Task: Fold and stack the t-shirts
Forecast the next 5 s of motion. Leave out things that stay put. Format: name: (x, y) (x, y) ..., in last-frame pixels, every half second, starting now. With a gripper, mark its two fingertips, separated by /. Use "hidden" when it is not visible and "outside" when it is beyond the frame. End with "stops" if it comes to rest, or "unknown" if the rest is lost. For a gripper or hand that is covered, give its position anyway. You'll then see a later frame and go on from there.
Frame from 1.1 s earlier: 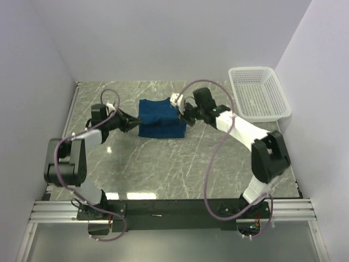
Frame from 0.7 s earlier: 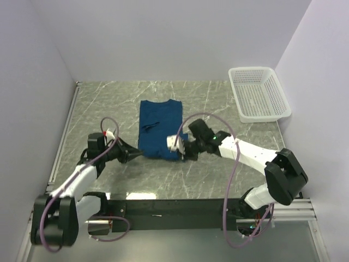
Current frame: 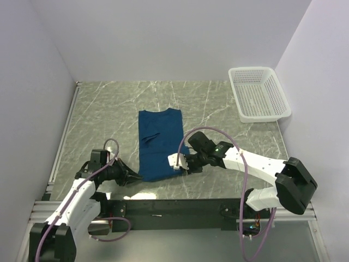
dark blue t-shirt: (162, 145) (162, 134) (157, 115) (158, 114) stops
robot's left gripper: (142, 177)/(142, 177) (143, 141)/(143, 141) (140, 99)/(140, 99) (141, 103)/(141, 103) (139, 103)/(139, 103) (137, 102)/(137, 102) (125, 98)/(128, 91) (145, 97)/(145, 97) (146, 99)/(146, 99) (139, 94)/(140, 93) (118, 100)/(129, 93)
robot's right gripper: (184, 171)/(184, 171) (181, 129)/(181, 129) (173, 100)/(173, 100) (172, 98)/(172, 98) (171, 95)/(171, 95) (170, 95)/(170, 95) (171, 94)/(181, 85) (163, 103)/(163, 103) (169, 122)/(170, 122) (174, 121)/(178, 120) (208, 129)/(221, 120)

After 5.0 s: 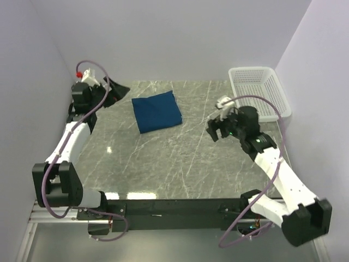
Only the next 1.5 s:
dark blue t-shirt: (156, 112) (156, 112) (140, 114) (111, 115)
robot's left gripper: (118, 97)/(129, 90) (134, 125)/(143, 118) (132, 121)/(132, 121) (77, 129)/(84, 124)
robot's right gripper: (206, 129)/(219, 119) (213, 133)/(223, 125) (213, 134)/(222, 126) (212, 138)/(221, 129)

